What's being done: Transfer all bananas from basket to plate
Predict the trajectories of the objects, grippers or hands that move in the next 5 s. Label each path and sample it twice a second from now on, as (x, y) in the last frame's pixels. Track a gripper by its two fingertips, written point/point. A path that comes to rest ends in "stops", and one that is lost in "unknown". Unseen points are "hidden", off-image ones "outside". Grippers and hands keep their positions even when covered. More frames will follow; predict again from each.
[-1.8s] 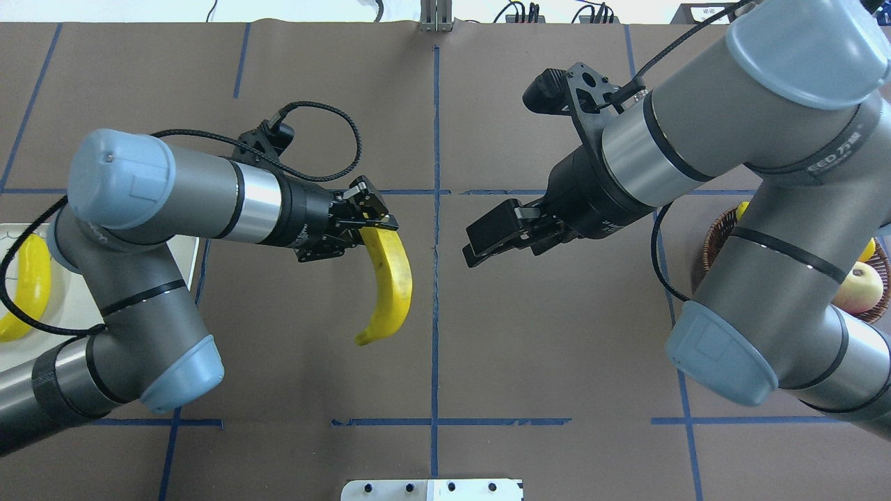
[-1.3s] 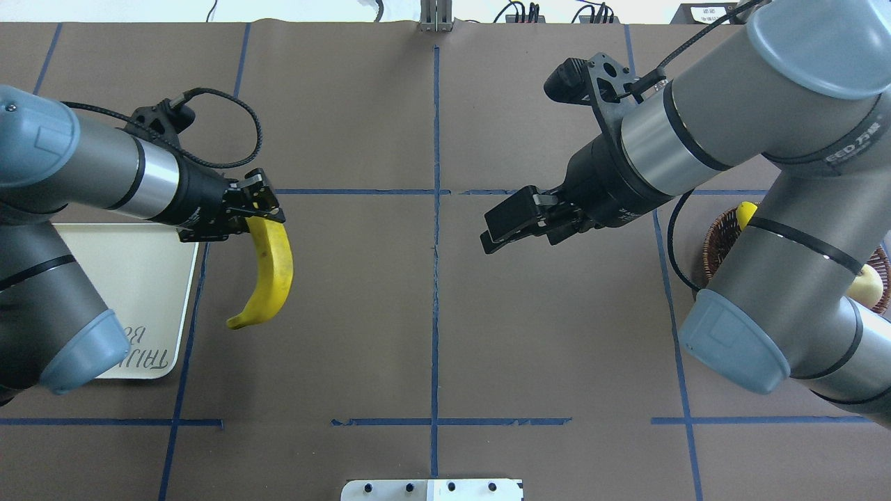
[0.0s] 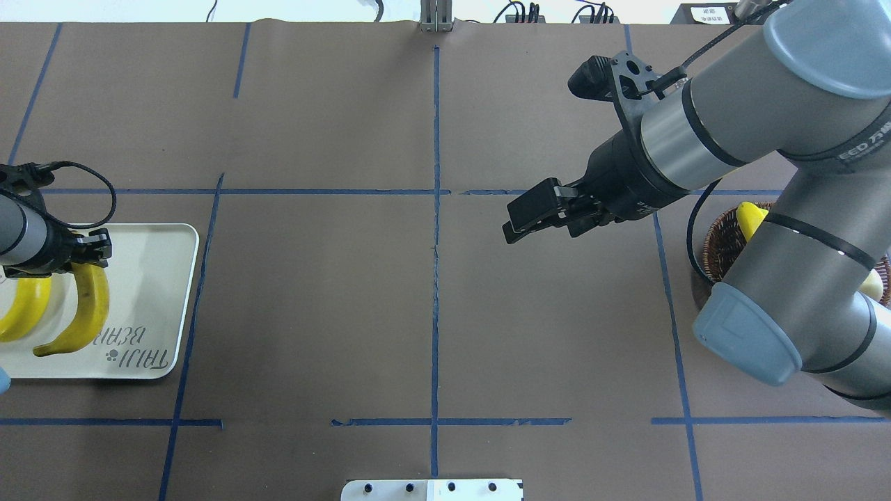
yellow banana with dark speckles: (86, 301) (74, 296) (67, 294) stops
robot's left gripper: (79, 268)/(101, 261) (64, 263)/(87, 257) (56, 262)/(78, 256) (42, 263)/(82, 252) (32, 259)/(92, 242) (46, 247)/(108, 226) (70, 243)/(131, 221) (79, 240)/(139, 218) stops
robot's right gripper: (509, 236)/(566, 230) (508, 235)/(566, 229) (507, 234)/(565, 229) (505, 234)/(564, 229) (519, 225)/(577, 222) (615, 211)/(671, 215) (700, 233)/(758, 241) (696, 258)/(760, 261) (701, 271)/(767, 269) (716, 272)/(780, 264) (723, 276)/(786, 266)

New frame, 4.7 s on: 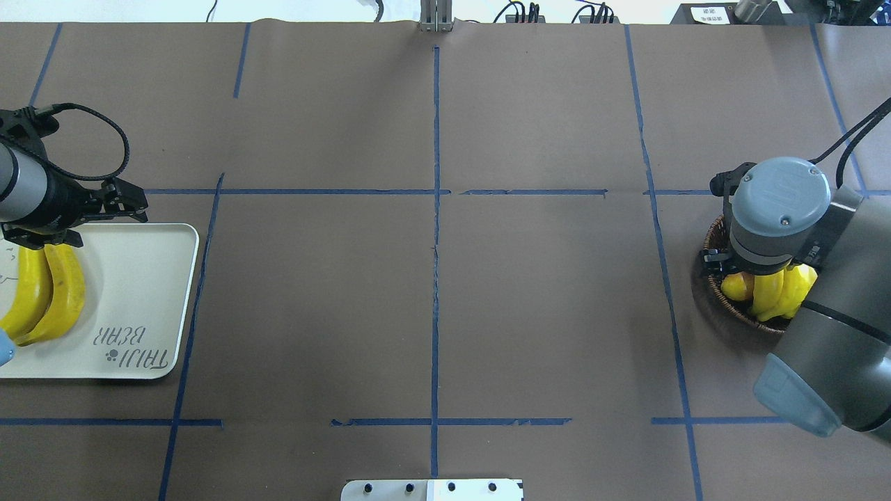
yellow banana: (763, 260) (763, 260) (763, 260) (763, 260) (763, 260) (767, 253) (773, 243) (744, 219) (646, 212) (526, 238) (483, 248)
robot's left gripper: (81, 239)/(141, 217) (82, 239)/(142, 217) (84, 238)/(144, 215) (84, 237)/(144, 215) (84, 237)/(144, 215) (84, 237)/(144, 215) (84, 237)/(144, 215) (84, 237)/(144, 215) (103, 231)/(161, 209) (181, 218)/(236, 196) (276, 220)/(320, 179)
robot's right gripper: (719, 273)/(783, 264) (724, 277)/(787, 267) (728, 276)/(791, 266) (734, 272)/(794, 263) (740, 271)/(792, 264) (751, 270)/(783, 266) (758, 262)/(787, 258) (739, 228)/(769, 227) (640, 212)/(669, 211) (518, 250)/(546, 249) (463, 269)/(490, 267)

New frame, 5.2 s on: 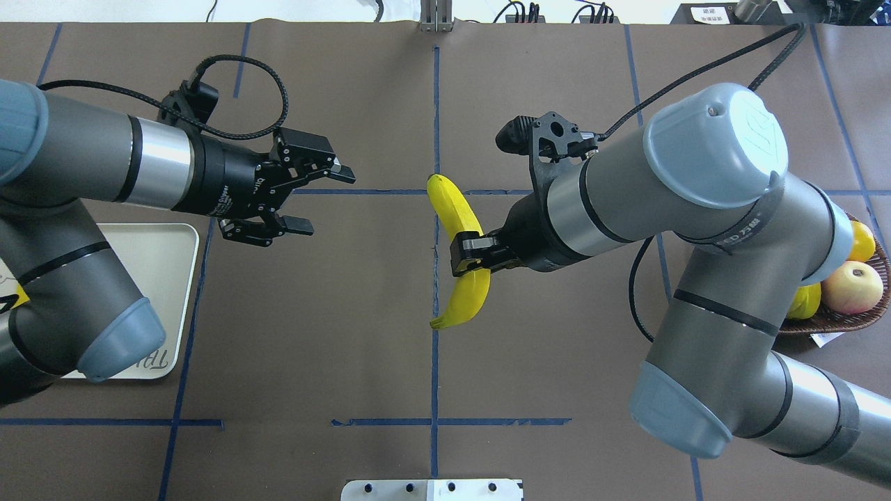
yellow banana: (465, 252) (456, 251) (453, 256) (450, 262) (450, 263) (450, 263) (370, 268) (245, 275) (151, 284) (106, 295) (97, 291)
robot's left gripper: (313, 226)/(352, 179) (391, 248)/(428, 200) (409, 251)/(447, 202) (423, 241)/(461, 193) (436, 232)/(457, 207) (439, 228)/(453, 211) (413, 232)/(427, 215) (270, 229)/(284, 216) (144, 255)/(159, 244) (108, 265)/(124, 256) (95, 261)/(111, 252)
robot's right gripper: (456, 268)/(482, 266) (446, 267)/(472, 265) (442, 274)/(469, 271) (439, 280)/(466, 277) (439, 280)/(466, 277) (430, 279)/(477, 277) (435, 276)/(498, 274) (457, 268)/(518, 267) (466, 260)/(527, 261) stops

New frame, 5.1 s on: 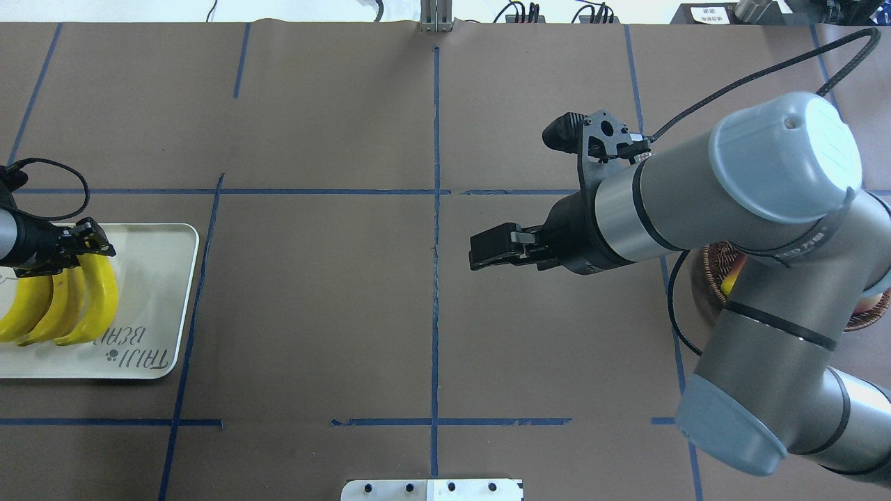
bright yellow banana: hidden (787, 263) (787, 263) (787, 263) (787, 263) (787, 263) (787, 263) (785, 259) (784, 241) (716, 214) (603, 227)
robot's left gripper: (94, 261)/(111, 251) (81, 262)/(122, 238) (87, 257)/(132, 231) (118, 244)/(164, 214) (139, 244)/(183, 212) (140, 243)/(185, 212) (140, 243)/(185, 212) (141, 243)/(186, 211) (141, 242)/(186, 211) (179, 236)/(223, 205) (282, 234)/(325, 197)
robot's right gripper: (475, 262)/(536, 262) (524, 262)/(583, 264) (616, 246)/(674, 255) (694, 235)/(753, 247) (740, 248)/(800, 262) (756, 259)/(816, 273) (763, 265)/(815, 277) (772, 270)/(806, 278) (770, 252)/(800, 258) (708, 222)/(737, 224) (586, 240)/(613, 238)

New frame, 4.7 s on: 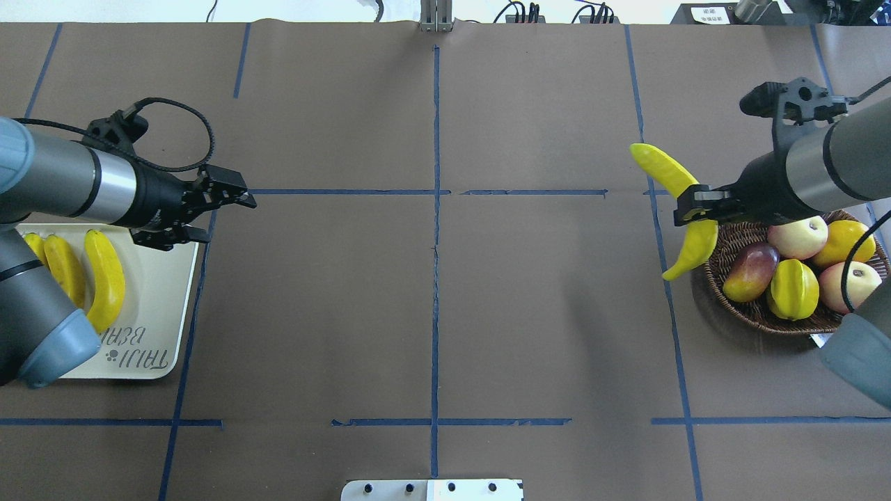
bright yellow banana: (691, 206) (565, 236) (505, 250) (498, 250) (496, 250) (496, 250) (496, 252) (498, 258) (497, 260) (467, 267) (367, 256)
robot's left gripper: (208, 235)/(251, 203) (311, 236)/(353, 195) (363, 246)/(404, 197) (399, 255)/(435, 198) (432, 254)/(467, 196) (451, 244)/(483, 185) (455, 250)/(486, 194) (468, 238)/(482, 216) (468, 238)/(481, 215) (448, 243)/(462, 222) (355, 228)/(370, 210)
robot's right gripper: (674, 220)/(702, 221) (552, 251)/(580, 248) (498, 266)/(526, 260) (488, 266)/(516, 260) (484, 266)/(512, 259) (484, 266)/(512, 259) (484, 266)/(512, 259) (483, 266)/(512, 259) (473, 269)/(533, 254) (489, 271)/(550, 256) (550, 247)/(611, 239)

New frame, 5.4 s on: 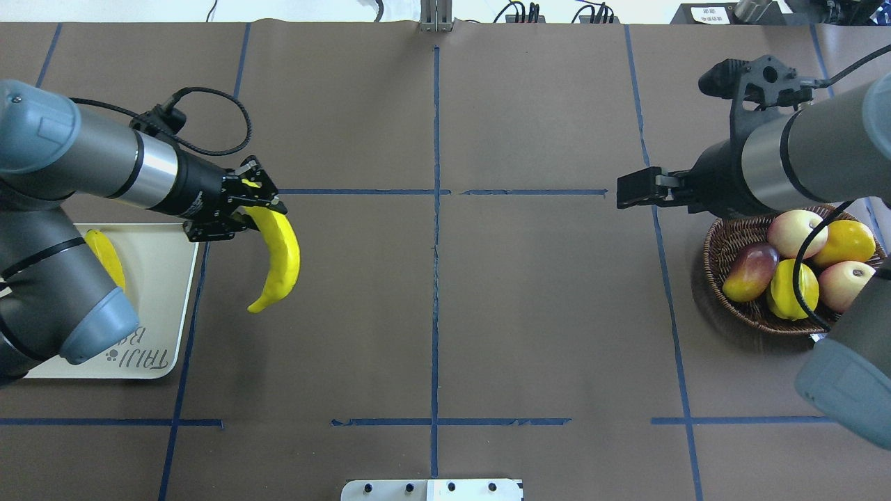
bright yellow banana: (276, 242) (199, 264) (146, 279) stops
robot's left gripper: (266, 227)/(282, 211) (173, 257)/(192, 247) (139, 262)/(158, 253) (121, 262)/(155, 246) (91, 245)/(140, 223) outside/(25, 199) outside outside outside outside outside
robot's right gripper: (623, 201)/(687, 204) (702, 183)/(768, 176) (725, 178)/(789, 171) (734, 173)/(799, 167) (800, 154)/(865, 145) outside outside outside outside outside outside

